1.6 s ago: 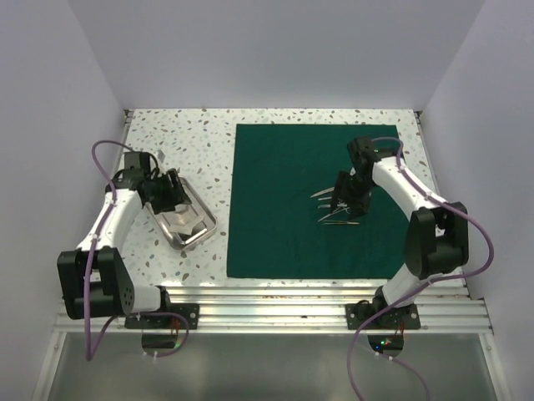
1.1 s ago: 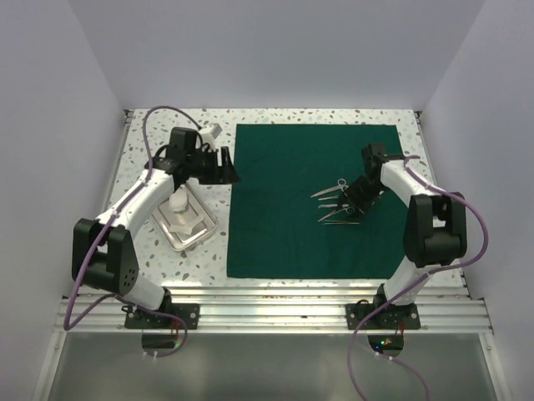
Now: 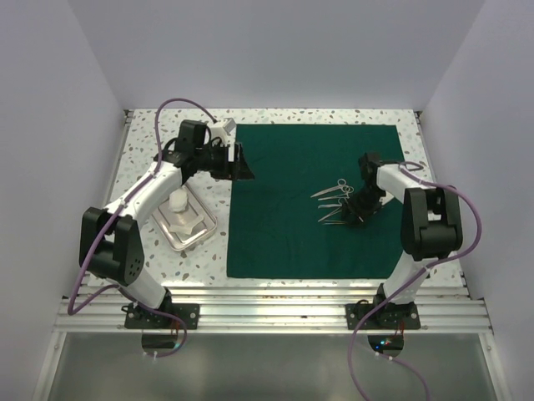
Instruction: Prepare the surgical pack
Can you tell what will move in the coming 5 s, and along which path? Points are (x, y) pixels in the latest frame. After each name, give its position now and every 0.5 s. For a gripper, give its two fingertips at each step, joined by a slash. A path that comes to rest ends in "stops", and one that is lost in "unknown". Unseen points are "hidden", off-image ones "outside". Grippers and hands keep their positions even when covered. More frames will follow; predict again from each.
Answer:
green surgical drape: (318, 201) (322, 207) (325, 213) stops
curved steel tweezers: (341, 223) (319, 209) (296, 194) (276, 191) (249, 194) (194, 210) (197, 216) stops
short steel tweezers: (333, 206) (335, 212) (337, 218) (337, 218) (337, 218) (337, 218) (337, 218) (337, 217) (321, 208) (271, 182) (264, 178)
small steel scissors: (335, 196) (339, 203) (342, 210) stops
large steel scissors: (331, 189) (333, 195) (335, 200) stops
steel hemostat clamp: (337, 211) (340, 216) (342, 221) stops
robot's left gripper: (238, 175)/(254, 177) (246, 178)/(262, 180) (267, 184)/(278, 187) (276, 194)/(283, 196) (261, 198)/(261, 198) (195, 208)/(197, 207) (189, 203)/(201, 197) (203, 190)/(216, 186) (237, 183)/(251, 182) (262, 186)/(270, 185) (264, 189)/(264, 189)
robot's right gripper: (343, 219)/(349, 226) (344, 216)/(344, 216) (299, 190)/(299, 190) (276, 184)/(276, 184) (277, 174)/(292, 180) (338, 208)/(351, 215) (338, 211)/(345, 215) (338, 217)/(342, 219) (333, 200)/(334, 200) (269, 178)/(270, 178) (264, 172)/(272, 175)

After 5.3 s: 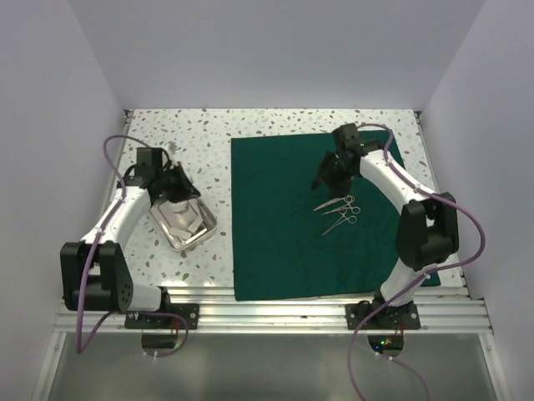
small steel scissors: (342, 210) (342, 210) (342, 210) (340, 197) (311, 189) (252, 192) (224, 199) (197, 207) (189, 212) stops
large steel scissors: (335, 200) (335, 200) (335, 200) (335, 200) (335, 200) (335, 200) (335, 200) (335, 200) (334, 201) (334, 201) (324, 189)
robot's left gripper: (200, 194)/(200, 194) (183, 209)/(194, 203) (193, 198)/(204, 194) (215, 186)/(231, 183) (237, 173)/(248, 171) (245, 179)/(253, 174) (207, 182)/(207, 182) (183, 200)/(186, 199) (182, 196)/(192, 192) (190, 188)/(200, 184) (208, 182)/(222, 177)
robot's right gripper: (312, 189)/(327, 197) (332, 211)/(344, 216) (332, 208)/(337, 211) (337, 208)/(337, 208) (299, 189)/(300, 189) (256, 196)/(257, 196) (292, 199)/(307, 202) (316, 190)/(328, 197) (325, 199)/(332, 204) (328, 204)/(330, 205) (321, 190)/(323, 191)

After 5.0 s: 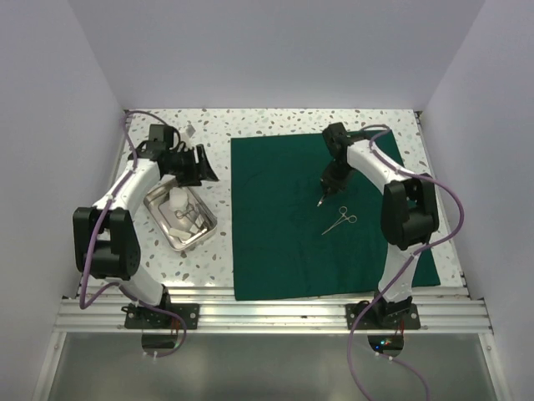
large steel scissors: (330, 190) (254, 178) (247, 176) (246, 181) (244, 186) (221, 188) (196, 197) (189, 210) (189, 217) stops
robot's left gripper: (202, 183)/(217, 179) (235, 183)/(245, 176) (244, 179)/(249, 174) (244, 180)/(249, 175) (234, 176)/(239, 170) (239, 173)/(239, 173) (184, 183)/(184, 183) (182, 202)/(188, 198) (194, 186)/(202, 182) (197, 182)/(205, 178) (207, 181)/(218, 177)
robot's right gripper: (326, 194)/(328, 195) (255, 186)/(257, 186) (248, 184)/(249, 184) (249, 184)/(250, 184) (243, 196)/(244, 195) (241, 195)/(249, 193) (305, 188)/(318, 191) (328, 212)/(339, 217) (335, 222)/(342, 226) (333, 222)/(339, 225) (336, 223)/(337, 224)

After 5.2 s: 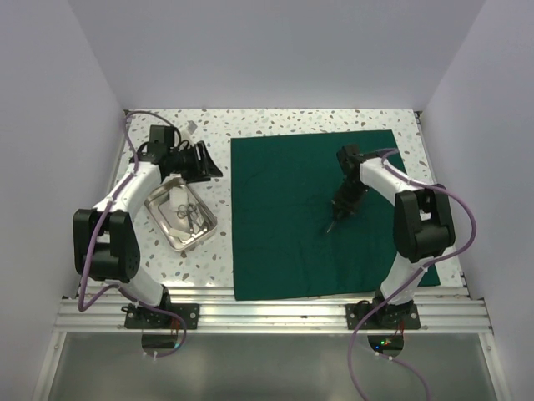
steel tray: (182, 214) (182, 214) (182, 214) (182, 214) (182, 214) (182, 214) (182, 214) (184, 214) (187, 213) (204, 203) (267, 197)
curved steel tweezers: (199, 216) (199, 216) (199, 216) (199, 216) (199, 216) (199, 216) (199, 216) (201, 216) (206, 215) (224, 204) (287, 198)
short steel tweezers: (195, 215) (195, 215) (195, 215) (195, 215) (195, 215) (195, 215) (195, 215) (198, 214) (202, 214) (221, 203) (284, 197)
small steel scissors: (189, 216) (189, 216) (189, 216) (189, 216) (189, 216) (189, 216) (189, 216) (192, 216) (196, 216) (214, 206) (277, 201)
large steel scissors: (189, 217) (189, 217) (189, 217) (189, 217) (189, 217) (189, 217) (189, 217) (191, 217) (195, 218) (212, 208) (276, 202)
steel hemostat clamp: (340, 216) (278, 189) (243, 184) (216, 184) (197, 191) (194, 207) (193, 215) (195, 214) (200, 214) (217, 204) (280, 199)
white gauze pad: (178, 200) (178, 200) (178, 200) (178, 200) (178, 200) (178, 200) (178, 200) (180, 199) (185, 197) (201, 185) (263, 179)
flat white packet: (179, 233) (179, 233) (179, 233) (179, 233) (179, 233) (179, 233) (179, 233) (181, 233) (184, 232) (200, 224) (262, 219)
robot's left gripper: (211, 178)/(222, 174) (235, 169)/(243, 165) (242, 173)/(249, 168) (240, 172)/(240, 172) (178, 177)/(178, 177) (169, 202)/(178, 197) (163, 200)/(176, 193) (162, 200)/(175, 194) (158, 192)/(171, 185) (150, 176)/(163, 170) (194, 173)/(199, 171)
robot's right gripper: (336, 218)/(338, 219) (279, 188)/(281, 188) (254, 190)/(256, 190) (244, 189)/(253, 187) (230, 188)/(245, 184) (206, 210)/(223, 203) (204, 218)/(215, 213) (207, 214)/(208, 214) (210, 213)/(211, 213) (224, 200)/(225, 200) (305, 194)/(306, 194)

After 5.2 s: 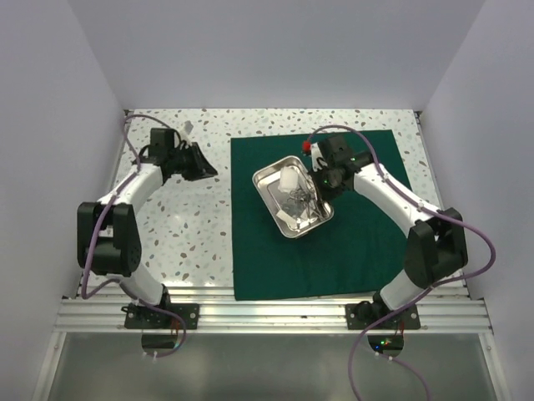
green surgical drape: (325, 213) (325, 213) (325, 213) (319, 214) (305, 213) (291, 211) (288, 211) (285, 211) (283, 207) stops
steel tray: (293, 196) (311, 209) (313, 211) (306, 211) (295, 209) (286, 207) (283, 208) (281, 207) (279, 204) (279, 203) (278, 200)
curved steel tweezers: (313, 198) (329, 209) (330, 210) (324, 210) (313, 206) (302, 202) (300, 203) (298, 201) (295, 197) (295, 195) (293, 192)
short steel tweezers: (310, 197) (326, 209) (327, 210) (321, 210) (309, 206) (299, 203) (297, 204) (295, 202) (293, 198) (292, 197) (290, 194)
small steel scissors: (303, 200) (319, 214) (320, 215) (313, 215) (303, 212) (294, 209) (292, 211) (290, 209) (288, 206) (288, 205) (287, 201)
large steel scissors: (301, 202) (318, 215) (320, 216) (312, 216) (301, 214) (292, 211) (290, 212) (289, 211) (287, 207) (287, 206) (286, 202)
steel hemostat clamp: (305, 199) (322, 211) (324, 212) (317, 212) (306, 209) (297, 206) (294, 207) (293, 206) (291, 202) (290, 200) (289, 197)
white gauze pad: (289, 179) (303, 194) (303, 195) (295, 195) (282, 196) (271, 197) (267, 198) (265, 199) (262, 198) stops
flat white packet: (287, 219) (309, 231) (311, 232) (305, 232) (298, 230) (292, 228) (291, 228) (290, 227) (290, 223) (290, 221) (290, 217)
robot's left gripper: (213, 174)/(216, 172) (245, 185)/(245, 184) (254, 190)/(255, 189) (240, 195)/(240, 195) (220, 205)/(220, 205) (207, 204)/(208, 204) (223, 175)/(223, 175) (196, 190)/(196, 190) (192, 173)/(200, 168) (232, 190)/(243, 186) (243, 196)/(249, 194)
robot's right gripper: (319, 200)/(320, 200) (338, 210)/(338, 209) (334, 210)/(347, 204) (350, 181)/(357, 182) (336, 183)/(336, 183) (305, 175)/(306, 175) (359, 188)/(361, 189) (354, 202)/(355, 202) (325, 170)/(351, 174) (306, 207)/(329, 211) (306, 195)/(314, 196)

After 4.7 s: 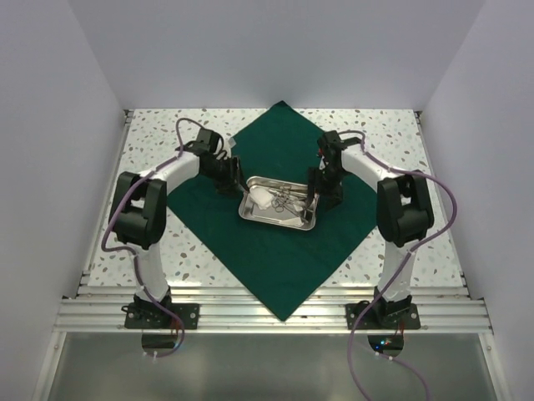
robot's left gripper: (239, 194)/(249, 191) (242, 196)/(247, 194) (242, 195)/(248, 193) (243, 198)/(250, 196) (242, 193)/(252, 191) (242, 196)/(252, 194) (244, 198)/(253, 196) (243, 195)/(256, 192) (245, 197)/(257, 195) (245, 197)/(258, 194) (192, 181)/(212, 175)
robot's right gripper: (308, 207)/(324, 210) (307, 188)/(312, 188) (308, 194)/(314, 195) (308, 196)/(316, 196) (308, 194)/(329, 196) (310, 193)/(333, 195) (310, 191)/(333, 193) (318, 185)/(345, 187) (321, 178)/(349, 180) (317, 187)/(345, 186) (290, 261)/(310, 246)

